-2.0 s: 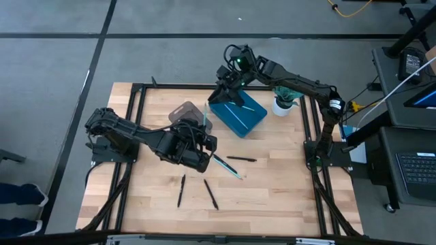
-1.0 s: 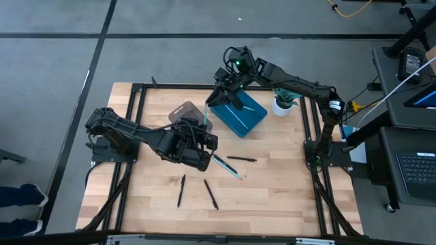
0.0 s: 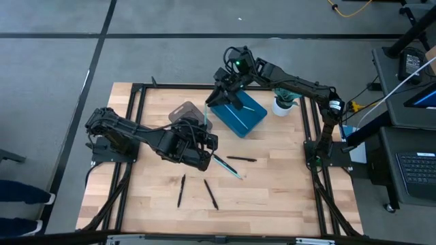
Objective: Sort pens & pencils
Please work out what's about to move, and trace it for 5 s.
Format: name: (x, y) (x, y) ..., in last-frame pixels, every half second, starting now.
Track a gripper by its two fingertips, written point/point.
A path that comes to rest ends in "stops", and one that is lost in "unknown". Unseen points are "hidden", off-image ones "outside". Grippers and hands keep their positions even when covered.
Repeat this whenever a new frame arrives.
teal pencil: (205, 118) (205, 118) (205, 118) (206, 118) (206, 118) (206, 118) (206, 118) (206, 118) (207, 119) (208, 115) (224, 99)
robot's left gripper: (205, 125)/(207, 125) (205, 124)/(207, 125) (205, 124)/(207, 125) (205, 124)/(207, 125) (205, 125)/(207, 126) (205, 125)/(207, 125) (206, 125)/(207, 125) (206, 125)/(208, 125) (206, 125)/(207, 125) (202, 124)/(203, 124) (190, 121)/(192, 122)
robot's right gripper: (208, 106)/(206, 104) (208, 108)/(206, 106) (207, 108)/(206, 105) (206, 109)/(205, 106) (206, 109)/(204, 106) (205, 108)/(204, 106) (205, 107)/(204, 106) (205, 107)/(205, 107) (205, 106)/(205, 106) (206, 100)/(206, 100) (219, 85)/(219, 85)

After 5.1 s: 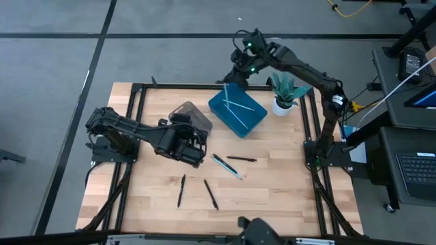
teal pencil: (227, 96) (240, 99) (241, 104) (240, 105) (235, 110) stops
robot's left gripper: (189, 121)/(191, 121) (187, 115)/(188, 116) (186, 116)/(188, 117) (186, 114)/(188, 115) (186, 114)/(188, 115) (183, 115)/(185, 116) (181, 139)/(183, 140) (197, 151)/(198, 153) (221, 152)/(220, 154) (221, 163)/(220, 164) (223, 162)/(222, 164)
robot's right gripper: (223, 82)/(223, 82) (235, 84)/(235, 84) (230, 99)/(230, 99) (230, 100)/(230, 100) (230, 100)/(231, 99) (227, 113)/(227, 112) (229, 121)/(228, 120) (226, 96)/(223, 95) (244, 77)/(241, 75) (248, 72)/(245, 70) (249, 70)/(245, 68)

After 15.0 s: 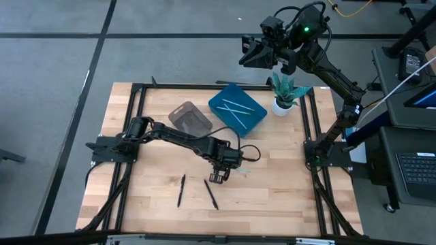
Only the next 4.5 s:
teal pencil: (233, 169) (235, 160) (239, 140) (237, 143) (235, 147) (234, 151) stops
robot's left gripper: (225, 166)/(225, 166) (225, 164)/(225, 164) (226, 145)/(226, 146) (228, 142)/(227, 144) (225, 142)/(225, 144) (226, 145)/(225, 147) (225, 149)/(224, 151) stops

